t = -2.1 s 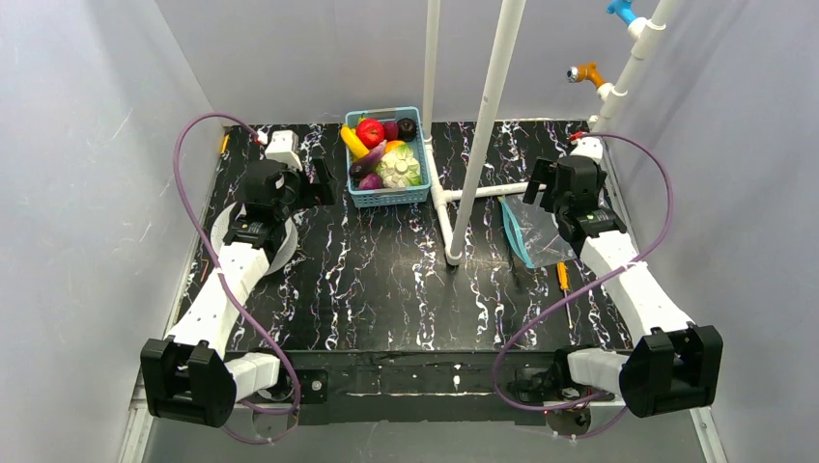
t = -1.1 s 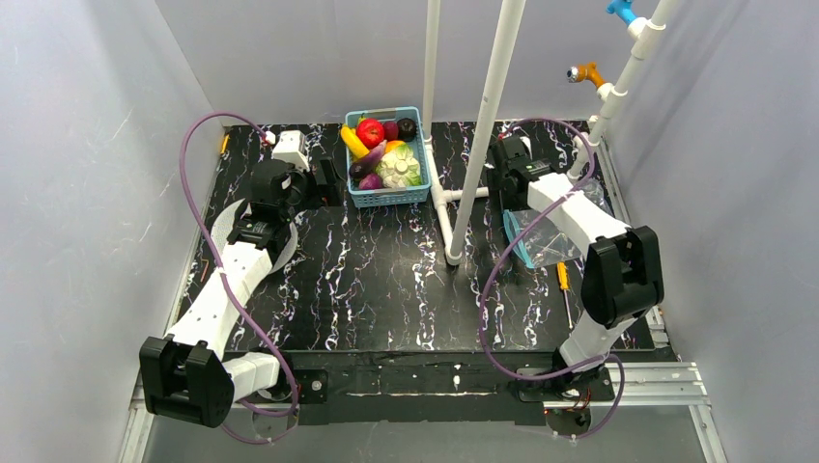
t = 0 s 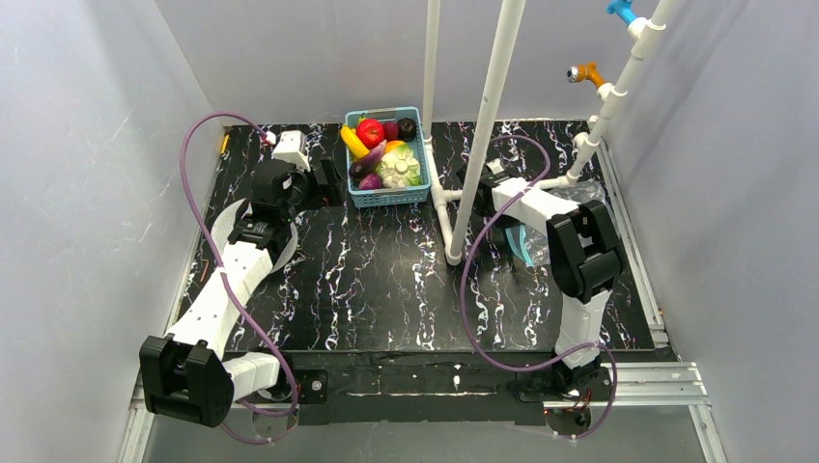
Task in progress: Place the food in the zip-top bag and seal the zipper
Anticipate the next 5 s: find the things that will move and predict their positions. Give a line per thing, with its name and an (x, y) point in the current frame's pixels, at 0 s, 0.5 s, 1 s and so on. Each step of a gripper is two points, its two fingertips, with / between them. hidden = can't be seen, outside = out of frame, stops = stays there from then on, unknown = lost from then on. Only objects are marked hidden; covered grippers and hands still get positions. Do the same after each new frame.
clear zip-top bag with blue zipper: (555, 224) (559, 226) (485, 247) (411, 268) (350, 266) (404, 282) (504, 260) (533, 239) (514, 214) (488, 196) (491, 201)
robot's left gripper: (310, 175)/(345, 178) (311, 176)/(346, 179) (329, 181)/(363, 185) (318, 204)/(354, 209) (262, 230)/(303, 230) (280, 223)/(321, 222) (310, 205)/(347, 207) (313, 200)/(350, 203) (330, 177)/(364, 176) (396, 161)/(417, 152) (420, 178)/(442, 170)
robot's right gripper: (526, 220)/(527, 220) (547, 204)/(547, 204) (520, 238)/(520, 238) (419, 286)/(419, 286) (330, 244)/(330, 244) (408, 257)/(408, 257) (553, 256)/(553, 256) (561, 209)/(561, 209) (496, 178)/(496, 178) (468, 162)/(468, 162) (466, 172)/(466, 172)

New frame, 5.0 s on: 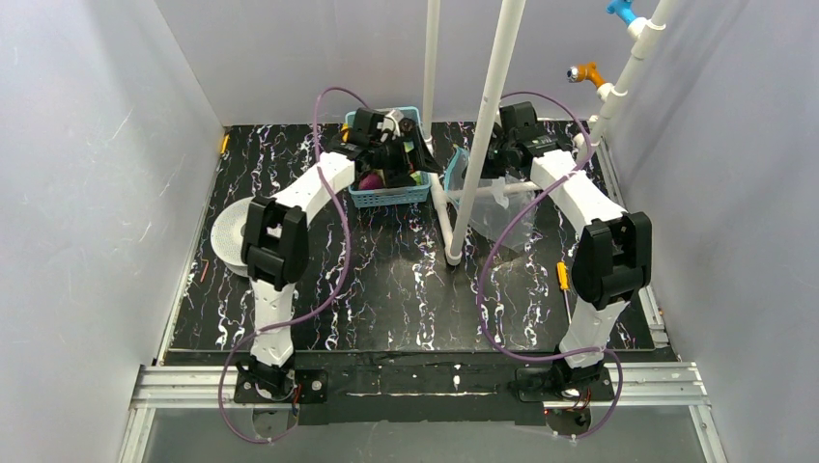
robot's left gripper: (418, 177)/(441, 169) (435, 179)/(452, 174) (438, 189)/(440, 188) (431, 186)/(452, 182) (371, 161)/(403, 160) (347, 162)/(377, 162) (353, 169)/(373, 170) (354, 162)/(380, 167) (357, 142)/(384, 147) (385, 149)/(411, 164) (366, 151)/(385, 165)
robot's right gripper: (466, 173)/(466, 173) (467, 174)/(467, 174) (481, 168)/(481, 168) (487, 166)/(487, 166) (482, 171)/(482, 171) (481, 171)/(481, 171) (476, 173)/(476, 173) stops

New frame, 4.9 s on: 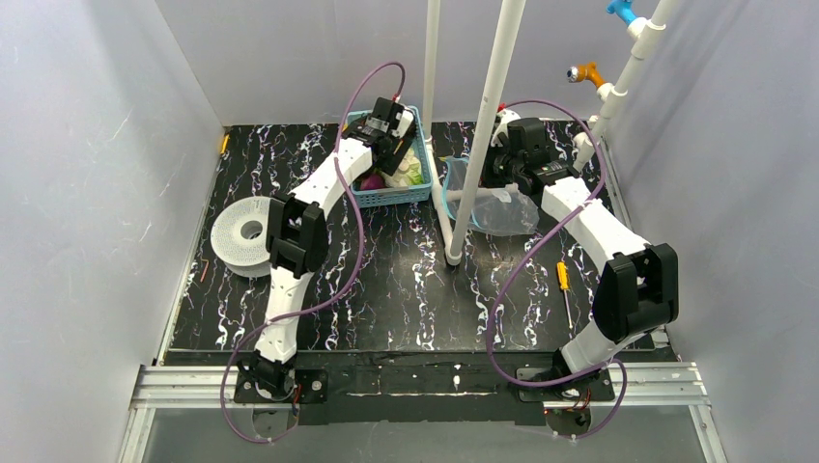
purple eggplant: hidden hidden hidden hidden hidden (394, 159) (430, 189) (433, 199) (427, 190) (438, 189) (443, 189)
robot's left gripper: (367, 148)/(387, 163) (368, 152)/(381, 161) (369, 144)/(385, 155) (371, 150)/(383, 158) (370, 139)/(380, 144) (402, 161)/(412, 158) (438, 195)/(445, 189) (439, 197)/(446, 190) (431, 184)/(439, 178) (444, 181)/(450, 176) (447, 188)/(454, 181)

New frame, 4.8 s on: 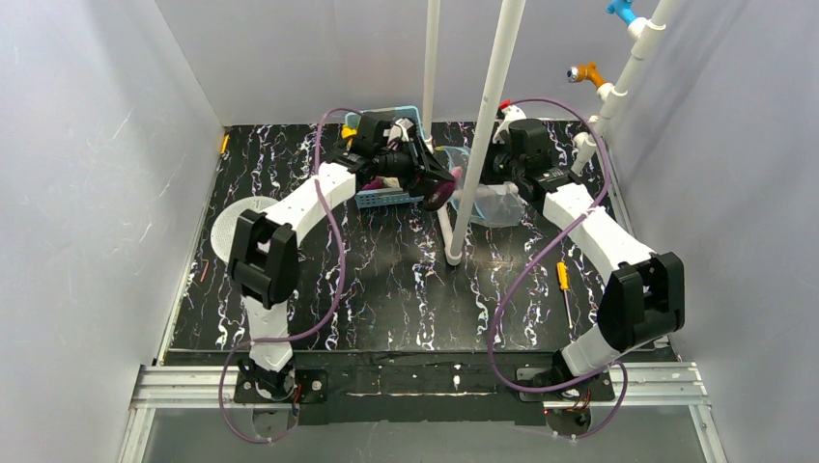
clear zip-top bag with blue zipper: (482, 191) (473, 187) stops
purple eggplant: (443, 191) (443, 185) (446, 186) (448, 186) (450, 185) (453, 188) (456, 192) (460, 194) (469, 200) (470, 201) (477, 204)
robot's left gripper: (447, 186)/(453, 179) (443, 180)/(451, 174) (445, 179)/(454, 175) (445, 178)/(454, 174) (449, 178)/(459, 175) (444, 186)/(462, 183) (418, 177)/(441, 175) (429, 194)/(433, 193) (463, 167)/(463, 167) (458, 175)/(458, 175) (429, 185)/(446, 178)
robot's right gripper: (470, 168)/(470, 168) (465, 170)/(465, 170) (463, 169)/(463, 169) (462, 170)/(462, 170) (463, 168)/(463, 168) (464, 168)/(464, 168) (464, 167)/(464, 167) (464, 167)/(464, 167) (473, 165)/(473, 165) (484, 167)/(484, 167) (490, 166)/(490, 166)

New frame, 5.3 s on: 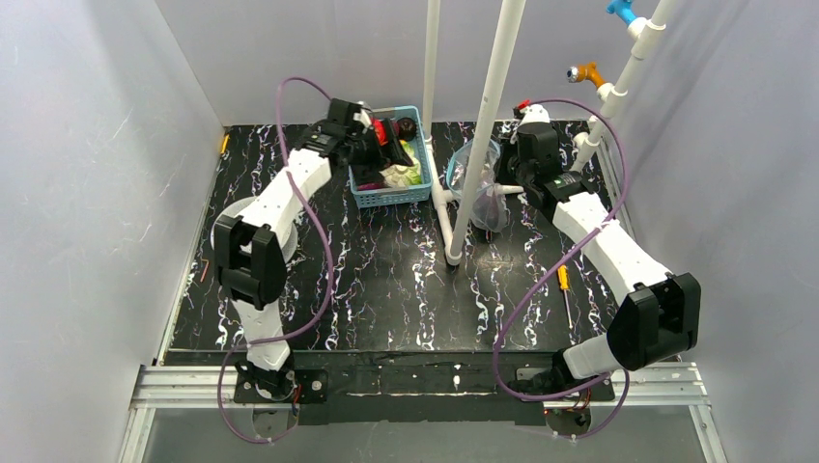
round red onion: (370, 184) (370, 184) (367, 183) (367, 178) (371, 177) (401, 196) (429, 185) (448, 167) (449, 176) (449, 185) (455, 189)
robot's left gripper: (388, 172)/(414, 162) (367, 160)/(392, 164) (365, 176)/(383, 181) (363, 169)/(379, 173) (365, 160)/(383, 161) (392, 190)/(407, 186) (432, 177)/(445, 172) (446, 152)/(457, 148) (442, 176)/(453, 170) (446, 178)/(460, 170) (448, 177)/(464, 169)
robot's right gripper: (499, 165)/(499, 165) (492, 167)/(492, 167) (487, 171)/(487, 171) (486, 171)/(486, 171) (486, 171)/(486, 171) (482, 168)/(482, 168) (479, 169)/(479, 169) (471, 174)/(471, 174) (476, 164)/(476, 164) stops

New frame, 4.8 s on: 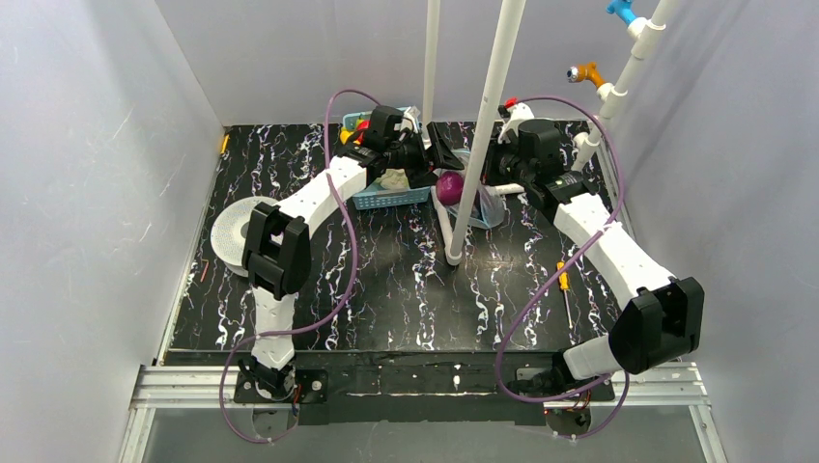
round red onion: (450, 188) (465, 191) (477, 205) (480, 206) (478, 205) (476, 203) (475, 202) (475, 202) (477, 202) stops
yellow banana: (356, 145) (356, 145) hidden hidden hidden hidden hidden (349, 113) (392, 134) (420, 160) (427, 191)
robot's left gripper: (446, 177)/(464, 167) (435, 177)/(456, 165) (394, 176)/(419, 165) (367, 158)/(395, 154) (361, 158)/(378, 152) (362, 160)/(376, 150) (363, 158)/(370, 152) (356, 130)/(365, 126) (397, 141)/(405, 140) (424, 186)/(429, 182) (423, 203)/(428, 200)

